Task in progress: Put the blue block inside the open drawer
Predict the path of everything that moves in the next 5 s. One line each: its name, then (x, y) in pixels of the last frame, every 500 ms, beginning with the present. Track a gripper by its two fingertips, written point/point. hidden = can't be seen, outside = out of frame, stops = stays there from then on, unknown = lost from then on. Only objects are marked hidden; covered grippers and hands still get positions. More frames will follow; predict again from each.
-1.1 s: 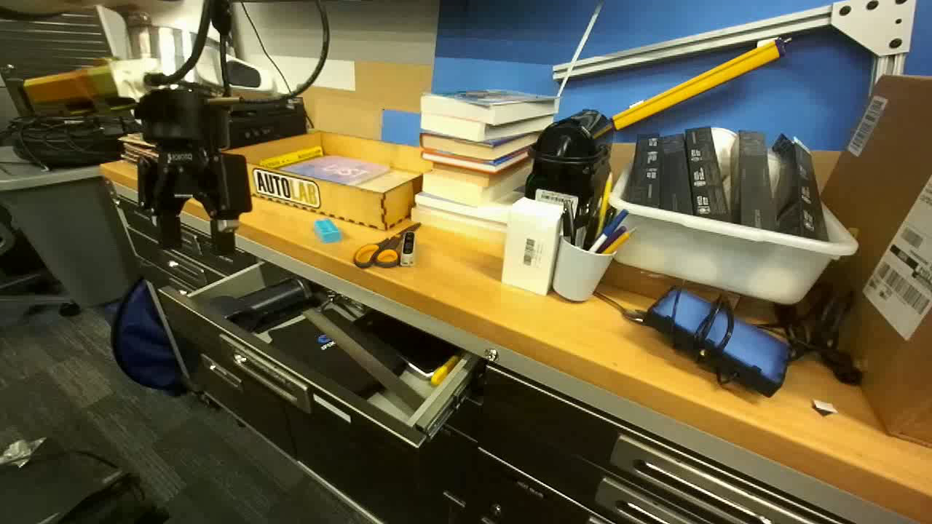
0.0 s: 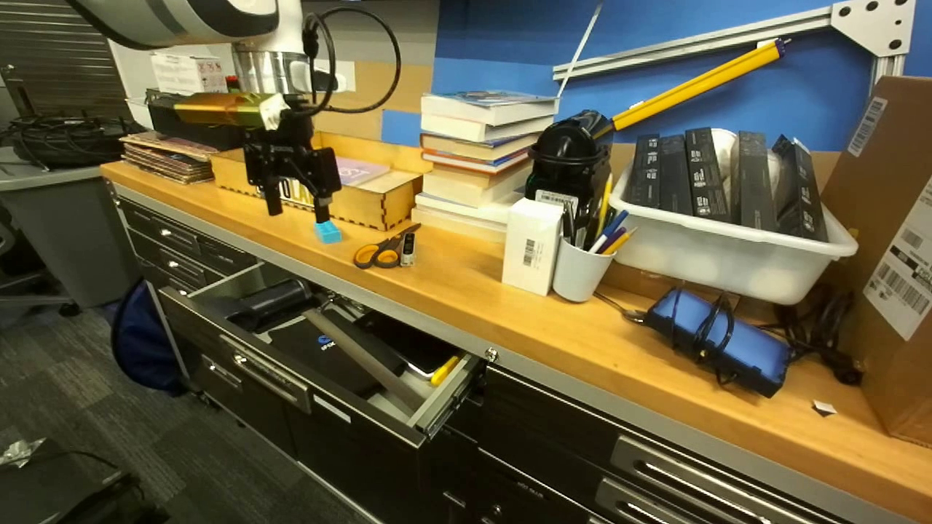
blue block: (328, 231) (328, 231) (328, 231) (328, 230) (326, 230) (311, 240) (291, 287) (304, 329) (309, 344) (309, 344) (323, 333)
black robot gripper: (274, 213)/(323, 221) (301, 212)/(346, 221) (301, 215)/(342, 229) (312, 222)/(342, 234) (318, 228)/(339, 240) (303, 238)/(317, 250) (285, 282)/(296, 293) (293, 313)/(308, 326) (280, 343)/(293, 356) (256, 373)/(265, 383) (270, 382)/(278, 388)

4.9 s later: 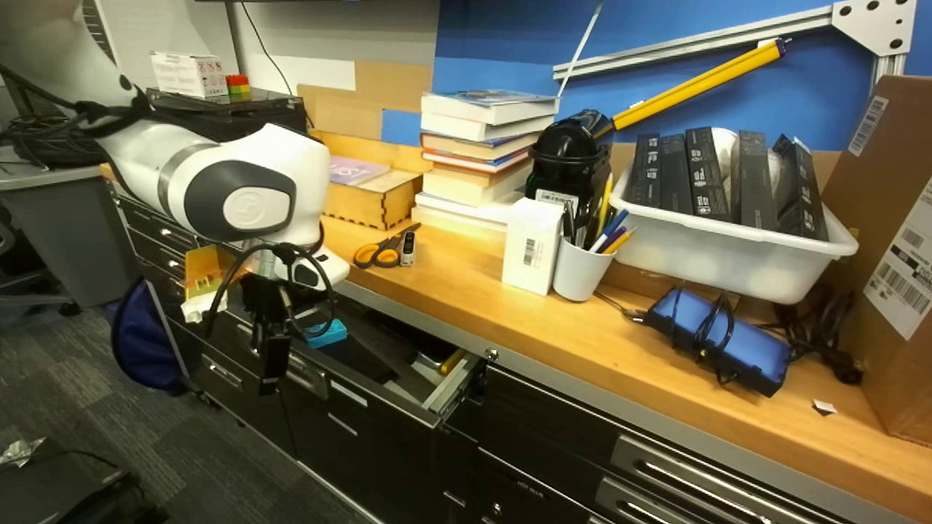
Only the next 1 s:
black drawer with metal handle: (333, 349) (362, 342) (368, 338)
black robot gripper: (262, 387)/(269, 393) (320, 351)/(326, 357) (310, 329)/(316, 335)

